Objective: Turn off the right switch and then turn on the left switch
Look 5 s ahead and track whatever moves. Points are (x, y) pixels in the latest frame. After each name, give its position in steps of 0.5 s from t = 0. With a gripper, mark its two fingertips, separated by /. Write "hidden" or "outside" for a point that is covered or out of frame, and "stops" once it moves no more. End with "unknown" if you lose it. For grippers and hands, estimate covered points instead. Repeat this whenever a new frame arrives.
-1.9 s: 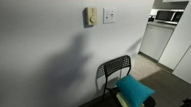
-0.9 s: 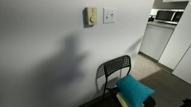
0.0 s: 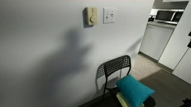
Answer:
gripper: outside (187, 16)/(173, 18) (180, 16)/(167, 18) (165, 22)/(157, 27) (151, 23)/(145, 30) (146, 17)/(142, 26) (132, 9)/(131, 19) (132, 8)/(131, 18) (128, 8)/(127, 18) (120, 10)/(122, 20) (115, 10)/(120, 19)

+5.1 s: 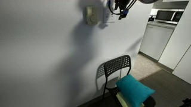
gripper: (115, 10)/(119, 19) (114, 11)/(118, 20) (114, 12)/(118, 20) (112, 15)/(116, 24) (112, 17)/(115, 25) (109, 22)/(113, 30) (108, 24)/(111, 32) (107, 20)/(111, 29) stops

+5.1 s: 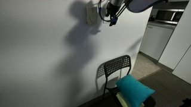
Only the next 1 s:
gripper: (107, 16)/(110, 25) (107, 16)/(110, 25) (111, 14)/(113, 23)

